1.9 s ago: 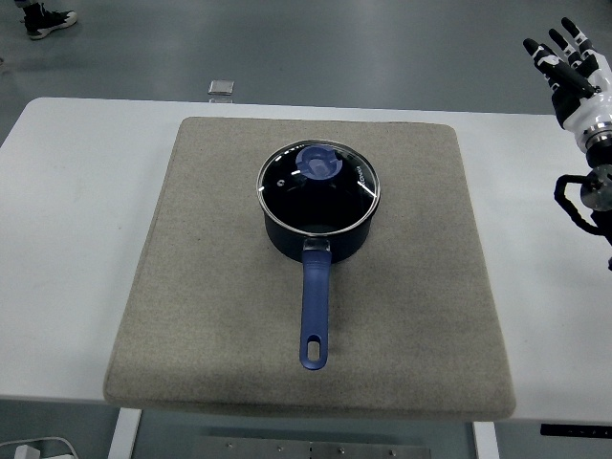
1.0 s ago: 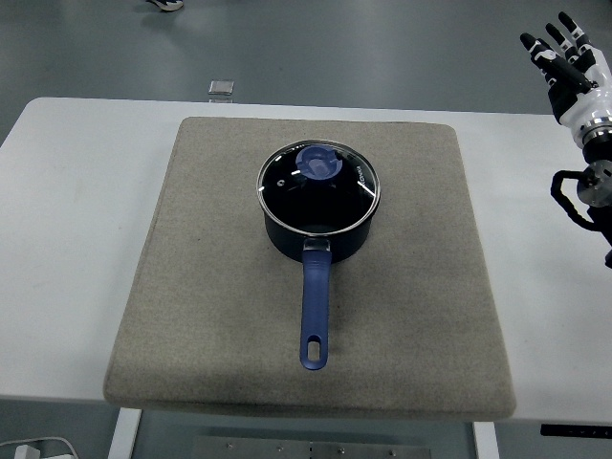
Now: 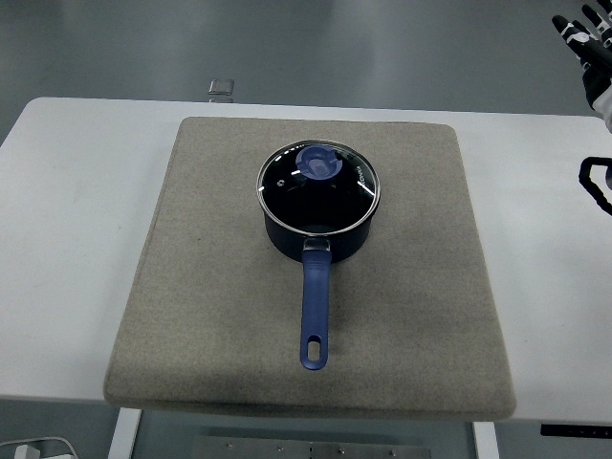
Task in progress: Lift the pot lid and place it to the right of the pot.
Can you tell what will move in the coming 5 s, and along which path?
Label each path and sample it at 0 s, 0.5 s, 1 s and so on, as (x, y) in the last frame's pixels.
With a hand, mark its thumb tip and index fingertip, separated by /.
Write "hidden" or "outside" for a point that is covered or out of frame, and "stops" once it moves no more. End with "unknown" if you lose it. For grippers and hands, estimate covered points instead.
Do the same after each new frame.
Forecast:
white and black robot hand: (555, 18)/(597, 0) (601, 14)/(610, 0) (593, 15)/(610, 0) (570, 5)/(584, 0) outside (410, 47)/(382, 0) (375, 79)/(325, 1) (368, 138)/(292, 76) (361, 170)/(288, 119) (359, 178)/(280, 132) (355, 185)/(280, 140)

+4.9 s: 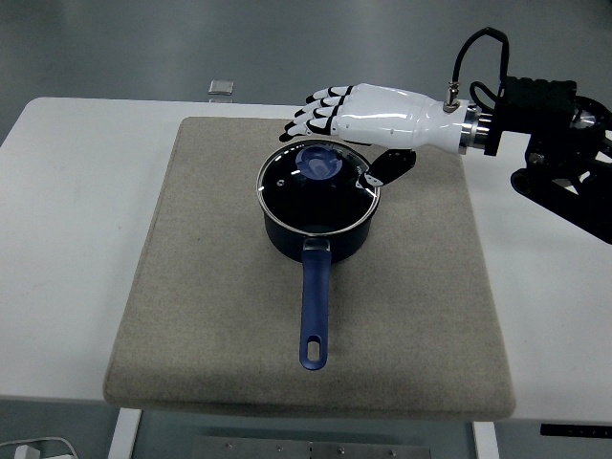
glass lid with blue knob: (318, 187) (318, 187) (318, 187) (318, 187) (318, 187) (317, 189) (315, 191) (313, 193) (306, 194) (328, 189) (334, 185)
dark saucepan with blue handle: (318, 222) (318, 222) (318, 222) (318, 222) (317, 222) (317, 224) (315, 225) (313, 227) (306, 229) (309, 226) (310, 226)
white and black robot hand: (357, 185)/(281, 140) (349, 186)/(275, 141) (344, 188)/(274, 145) (348, 183)/(281, 144) (346, 184)/(290, 154) (342, 187)/(287, 161) (340, 192)/(288, 171) (336, 195)/(288, 181) (326, 197)/(281, 183) (322, 193)/(292, 188) (319, 186)/(292, 180)

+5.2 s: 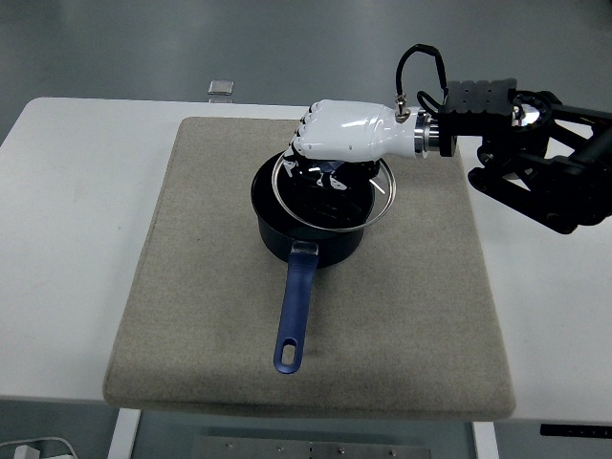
glass lid with blue knob: (334, 184) (334, 185) (320, 190) (320, 190) (320, 190) (320, 190) (320, 190) (318, 189) (316, 190) (315, 189) (316, 171)
white and black robot hand: (318, 183)/(290, 176) (316, 188)/(284, 181) (319, 197)/(242, 157) (326, 191)/(249, 151) (335, 189)/(258, 154) (342, 185)/(267, 149) (340, 185)/(265, 150) (339, 186)/(273, 158) (337, 186)/(283, 164) (336, 184)/(282, 161) (337, 167)/(283, 141)

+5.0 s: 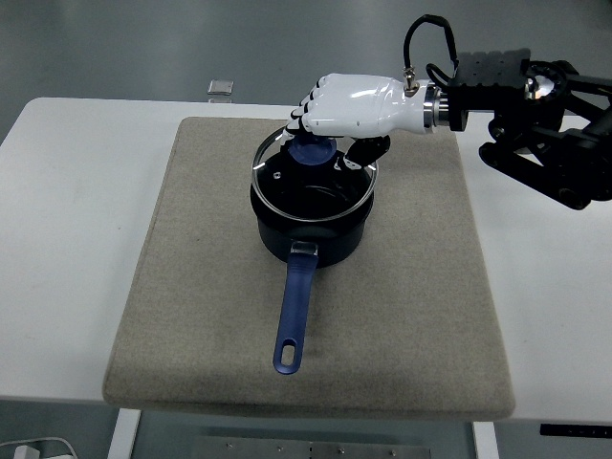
glass lid with blue knob: (316, 171) (351, 109) (402, 96) (430, 118) (445, 145) (446, 163) (444, 175) (446, 185) stops
white and black robot hand: (337, 167)/(283, 141) (359, 105)/(321, 84) (409, 92)/(376, 67) (437, 114)/(407, 89) (453, 141)/(424, 116) (453, 160)/(425, 134) (450, 173)/(425, 147) (452, 183)/(427, 157) (451, 184)/(426, 157) (452, 184)/(420, 142) (463, 186)/(427, 137)

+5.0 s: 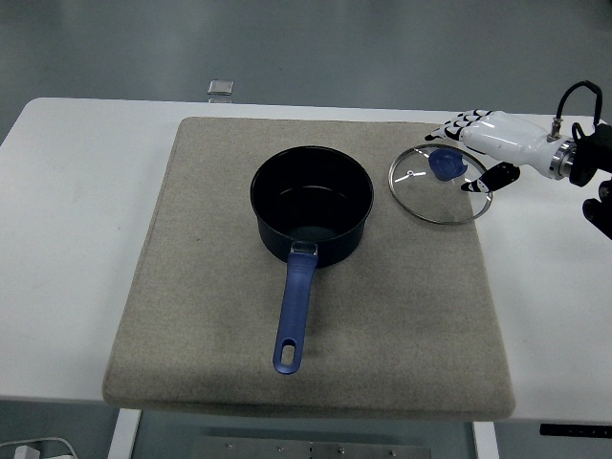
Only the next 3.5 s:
white and black robot hand: (463, 187)/(427, 139) (479, 153)/(440, 100) (471, 100)/(432, 40) (444, 44)/(444, 12) (453, 8)/(478, 0) (472, 7)/(500, 0) (472, 10)/(493, 0) (482, 3)/(505, 0)

